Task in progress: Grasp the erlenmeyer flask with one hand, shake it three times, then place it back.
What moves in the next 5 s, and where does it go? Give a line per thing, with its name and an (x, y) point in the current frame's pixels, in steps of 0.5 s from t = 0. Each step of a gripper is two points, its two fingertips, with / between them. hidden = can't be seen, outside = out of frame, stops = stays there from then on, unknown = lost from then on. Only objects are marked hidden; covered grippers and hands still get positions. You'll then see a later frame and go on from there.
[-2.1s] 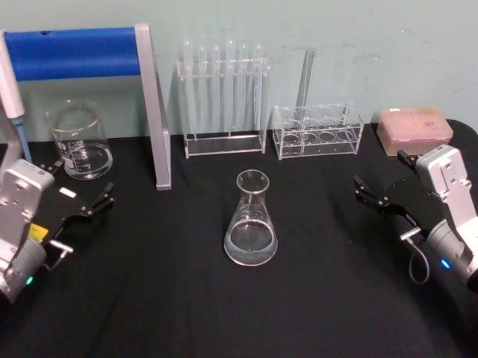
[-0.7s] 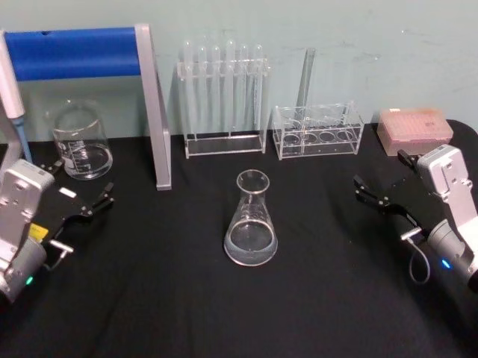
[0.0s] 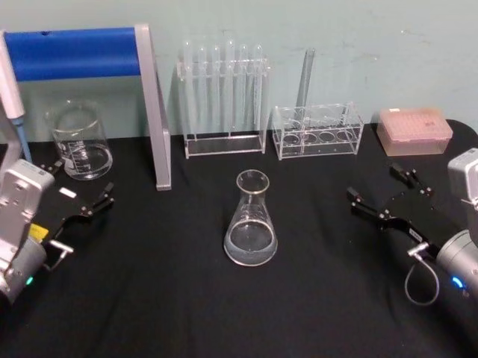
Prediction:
glass erlenmeyer flask: (251, 222) (251, 222) (251, 222) (251, 222) (251, 222) (251, 222) (251, 221) (255, 218) (265, 204) (277, 185) (279, 182)
robot's right gripper: (353, 190)/(394, 168) (326, 209)/(363, 184) (282, 224)/(316, 194) (249, 216)/(283, 185) (230, 199)/(265, 170) (228, 197)/(262, 169) (230, 195)/(259, 171) (237, 189)/(253, 176) (250, 167)/(266, 154) (264, 148)/(282, 136) (266, 147)/(284, 135)

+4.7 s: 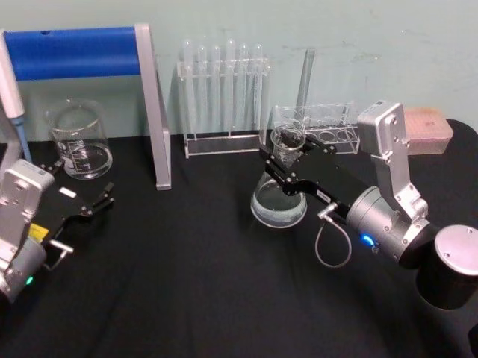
glass erlenmeyer flask: (281, 181) (279, 183) (244, 210) (215, 234) (219, 233) (263, 197) (283, 185) (302, 174) (269, 188) (227, 217) (224, 219)
robot's right gripper: (266, 147)/(284, 135) (263, 150)/(281, 138) (229, 173)/(246, 158) (188, 206)/(204, 188) (193, 204)/(209, 186) (256, 159)/(273, 146) (309, 136)/(327, 126) (299, 138)/(317, 128) (253, 153)/(271, 141) (204, 187)/(220, 170) (182, 209)/(197, 190)

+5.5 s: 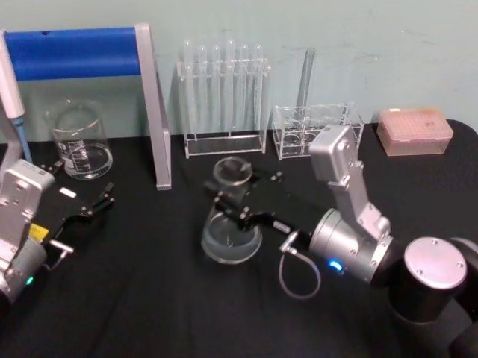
glass erlenmeyer flask: (232, 214) (251, 201) (270, 188) (289, 175) (241, 201) (212, 230) (238, 209) (264, 187) (282, 173) (287, 171) (293, 169)
robot's right gripper: (211, 183)/(227, 167) (272, 144)/(290, 132) (312, 129)/(330, 119) (276, 141)/(294, 130) (221, 169)/(238, 155) (188, 200)/(204, 182) (187, 200)/(203, 182) (232, 161)/(249, 147) (281, 132)/(300, 122) (305, 124)/(324, 115) (279, 134)/(297, 124)

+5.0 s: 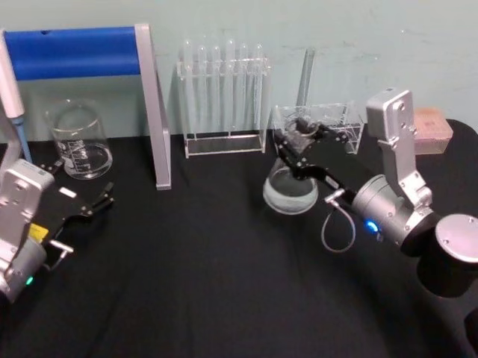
glass erlenmeyer flask: (293, 169) (278, 179) (265, 190) (261, 203) (258, 214) (257, 217) (257, 221) stops
robot's right gripper: (279, 134)/(297, 124) (254, 146)/(272, 135) (249, 156)/(267, 144) (244, 172)/(261, 160) (240, 183)/(257, 171) (240, 189)/(256, 177) (239, 191)/(256, 179) (239, 191)/(256, 179) (233, 195)/(262, 174) (230, 198)/(266, 172) (249, 213)/(284, 186)

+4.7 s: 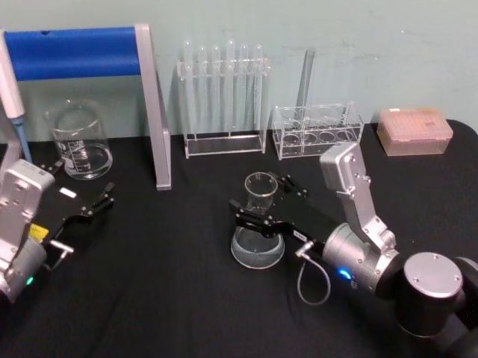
robot's right gripper: (234, 202)/(269, 176) (263, 224)/(298, 195) (319, 205)/(358, 183) (331, 168)/(376, 149) (327, 163)/(372, 142) stops

